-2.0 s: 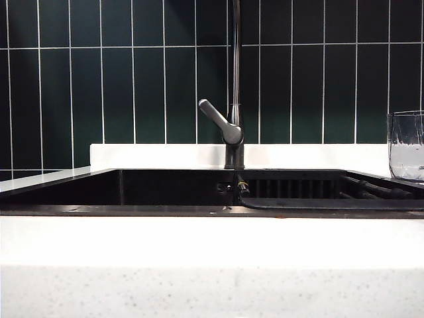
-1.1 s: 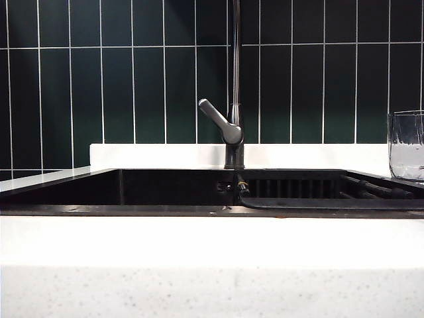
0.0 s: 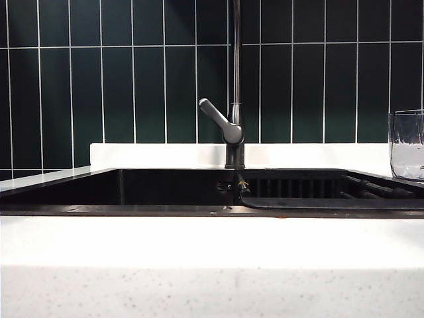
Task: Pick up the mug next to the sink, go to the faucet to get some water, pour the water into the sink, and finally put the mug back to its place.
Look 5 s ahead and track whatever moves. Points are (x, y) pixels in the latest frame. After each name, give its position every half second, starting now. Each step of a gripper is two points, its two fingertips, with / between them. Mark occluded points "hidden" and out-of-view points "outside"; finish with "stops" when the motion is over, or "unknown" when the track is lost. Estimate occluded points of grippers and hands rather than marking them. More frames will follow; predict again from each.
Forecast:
clear glass mug: (409, 146) (409, 146) (409, 146) (409, 146) (409, 146) (409, 146) (407, 129) (403, 101) (372, 54) (284, 48) (234, 41)
robot's left gripper: outside (111, 43)/(115, 33) (119, 62)/(122, 54) (121, 62)/(125, 54) (126, 66)/(129, 58) (137, 92)/(149, 72) (157, 104)/(164, 87) (167, 113)/(173, 96) (170, 131)/(175, 114) (194, 122)/(198, 108) (207, 121)/(212, 109)
robot's right gripper: outside outside outside outside outside outside outside outside (379, 66)/(380, 66) (279, 58)/(280, 58) (241, 58)/(242, 59)

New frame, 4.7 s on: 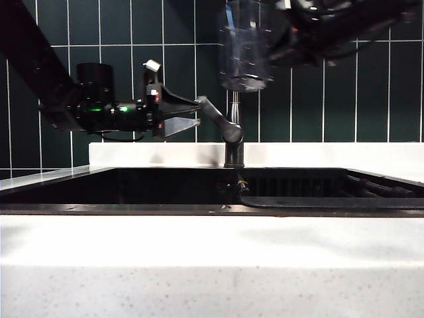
clear glass mug: (245, 46) (225, 37) (221, 29) (220, 21) (220, 21) (220, 21) (220, 22) (220, 24) stops
robot's left gripper: (201, 121)/(205, 108) (212, 120)/(217, 109) (213, 104)/(218, 96) (215, 103)/(218, 95) (216, 103)/(217, 97) (219, 104)/(218, 97) (214, 106)/(221, 100) (215, 112)/(221, 106) (214, 112)/(221, 107) (211, 114)/(220, 108) (204, 111)/(221, 107)
robot's right gripper: (256, 62)/(257, 62) (233, 51)/(233, 52) (231, 29)/(232, 30) (231, 30)/(232, 31) (231, 30)/(232, 31) (231, 30)/(232, 31) (231, 33)/(232, 34) (231, 33)/(232, 34) (232, 34)/(232, 35) stops

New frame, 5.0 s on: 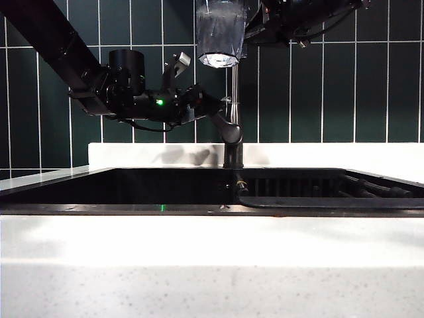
clear glass mug: (221, 26) (221, 27) (221, 28) (222, 32) (226, 43) (249, 74) (284, 115) (302, 127) (313, 131) (328, 127) (330, 120)
robot's left gripper: (205, 111)/(221, 107) (212, 114)/(220, 109) (184, 112)/(189, 107) (172, 87)/(172, 87) (158, 84)/(158, 84) (104, 43)/(105, 43) (104, 39)/(105, 39) (109, 48)/(109, 48) (108, 44)/(109, 43) (109, 39)/(109, 39) (54, 4)/(55, 3)
robot's right gripper: (232, 37)/(232, 38) (232, 37)/(233, 38) (232, 40)/(233, 40) (232, 41)/(233, 41) (234, 52)/(235, 52) (254, 66)/(254, 66) (293, 107)/(294, 107) (305, 107)/(305, 106) (305, 108)/(305, 107) (315, 106)/(315, 105) (313, 98)/(313, 97)

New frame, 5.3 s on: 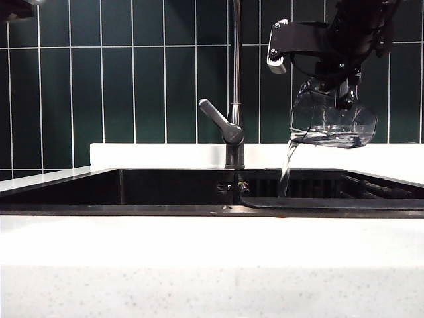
clear glass mug: (331, 116) (339, 112) (336, 109) (325, 99) (329, 75) (366, 67) (407, 79) (412, 106) (418, 126) (419, 135) (419, 139)
robot's left gripper: (29, 8)/(29, 7) outside outside outside outside outside outside stops
robot's right gripper: (312, 93)/(313, 92) (312, 89)/(312, 88) (303, 86)/(302, 84) (306, 82)/(306, 81) (309, 54)/(310, 53) (400, 66)/(402, 66) outside outside outside outside outside

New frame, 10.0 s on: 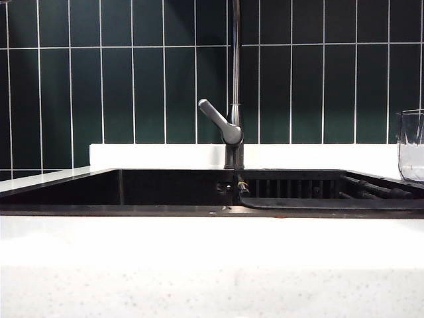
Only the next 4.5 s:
robot's left gripper: outside outside (8, 7)/(9, 6) (9, 29)/(9, 28) (8, 34)/(9, 34) outside outside outside outside outside

